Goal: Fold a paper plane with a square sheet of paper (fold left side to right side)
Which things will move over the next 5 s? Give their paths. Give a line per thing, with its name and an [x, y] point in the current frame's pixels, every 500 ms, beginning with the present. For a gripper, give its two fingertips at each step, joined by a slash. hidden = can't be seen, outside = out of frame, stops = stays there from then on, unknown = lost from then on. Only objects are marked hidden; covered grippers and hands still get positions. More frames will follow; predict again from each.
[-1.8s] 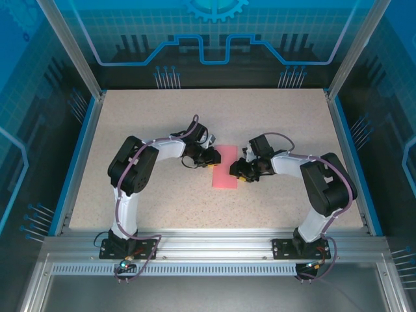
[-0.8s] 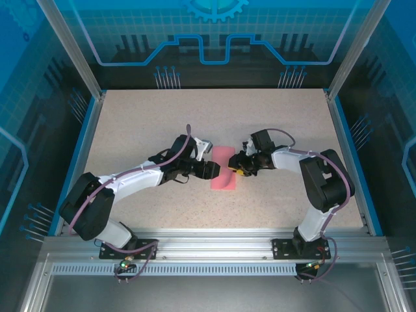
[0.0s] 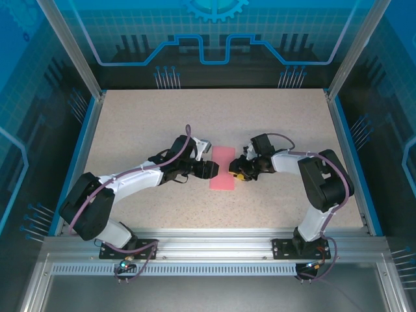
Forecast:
robot's left gripper: [206, 166]/[218, 169] [210, 168]/[218, 169] [211, 174]/[217, 174] [210, 176]/[216, 176] [210, 176]/[215, 176] [210, 176]/[215, 176] [210, 176]/[215, 176] [210, 176]/[215, 176] [210, 176]/[215, 176] [205, 173]/[216, 173] [207, 173]/[218, 178]
robot's right gripper: [229, 172]/[234, 175] [231, 170]/[236, 173] [232, 171]/[238, 174] [230, 171]/[236, 174] [229, 173]/[235, 176] [229, 174]/[236, 177] [231, 180]/[237, 183] [231, 183]/[235, 185] [228, 183]/[233, 185] [227, 179]/[231, 182] [226, 166]/[230, 169]

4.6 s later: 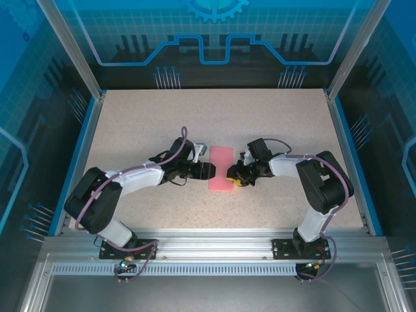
robot's left gripper: [204, 171]/[215, 172] [210, 175]/[222, 182] [224, 181]/[236, 195] [225, 177]/[236, 192] [228, 182]/[230, 185] [227, 181]/[227, 181] [223, 179]/[223, 179] [218, 173]/[218, 173] [214, 174]/[214, 174] stops
robot's right gripper: [226, 178]/[231, 181] [226, 163]/[230, 166] [225, 160]/[229, 163] [225, 160]/[229, 163] [226, 161]/[230, 164] [226, 160]/[230, 163] [236, 152]/[242, 156] [232, 181]/[232, 181] [230, 187]/[230, 187] stops

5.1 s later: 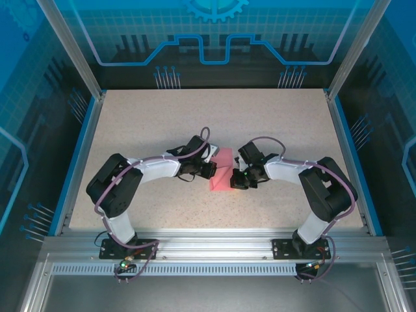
robot's right gripper: [232, 186]/[232, 186] [232, 186]/[232, 186] [232, 186]/[232, 186] [232, 187]/[233, 187] [233, 187]/[233, 187] [232, 185]/[232, 185] [222, 169]/[222, 169] [220, 167]/[220, 167] [222, 170]/[222, 170] [224, 172]/[224, 172] [224, 172]/[224, 172]

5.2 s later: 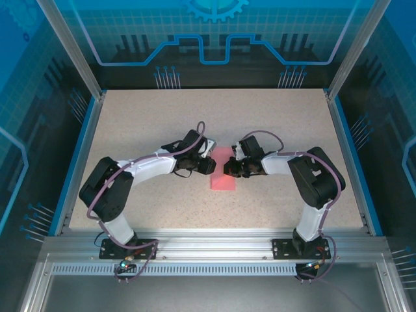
robot's left gripper: [208, 166]/[213, 168] [218, 182]/[221, 182] [217, 186]/[220, 187] [216, 186]/[219, 187] [215, 188]/[217, 188] [210, 190]/[212, 191] [213, 184]/[215, 185] [212, 187]/[213, 187] stops
robot's right gripper: [224, 172]/[224, 172] [224, 172]/[224, 172] [224, 172]/[224, 172] [224, 172]/[224, 172] [225, 173]/[225, 173] [225, 173]/[225, 173] [225, 173]/[225, 173] [226, 174]/[226, 174] [222, 179]/[222, 179] [218, 184]/[218, 184] [217, 182]/[217, 182]

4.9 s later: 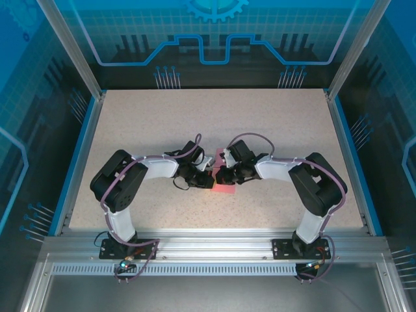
robot's left gripper: [212, 187]/[212, 187] [212, 187]/[212, 187] [213, 186]/[213, 186] [213, 186]/[213, 186] [213, 186]/[214, 186] [213, 185]/[214, 185] [214, 185]/[214, 185] [211, 183]/[215, 183] [212, 167]/[219, 167] [215, 167]/[221, 167] [218, 168]/[218, 168]
robot's right gripper: [217, 181]/[217, 181] [218, 183]/[218, 183] [220, 182]/[220, 182] [224, 180]/[224, 180] [230, 176]/[230, 176] [236, 173]/[236, 173] [240, 170]/[240, 170] [246, 165]/[250, 166] [243, 166]/[253, 171] [239, 167]/[248, 171] [238, 168]/[248, 172]

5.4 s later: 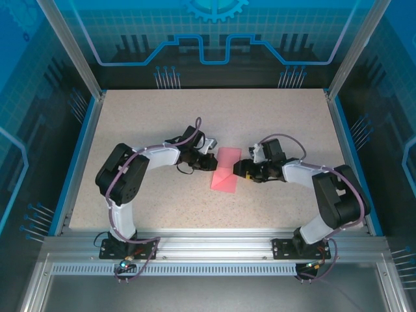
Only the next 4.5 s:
pink paper sheet: [226, 170] [226, 170] [230, 164] [232, 124] [223, 121] [220, 123] [220, 131] [212, 145] [210, 159] [211, 166]
robot's left gripper: [216, 168]/[217, 168] [215, 168]/[216, 168] [196, 157]/[209, 154] [195, 138]/[204, 134] [209, 133]/[215, 133] [212, 132]/[214, 132] [212, 136]/[212, 136] [206, 152]/[206, 152] [201, 164]/[202, 164] [214, 169]/[214, 169]
robot's right gripper: [233, 172]/[242, 175] [224, 171]/[230, 174] [228, 163]/[228, 163] [233, 131]/[233, 131] [223, 127]/[223, 127] [222, 129]/[222, 129] [224, 133]/[227, 132] [259, 145]/[276, 149] [271, 151]/[293, 157] [269, 156]/[291, 162]

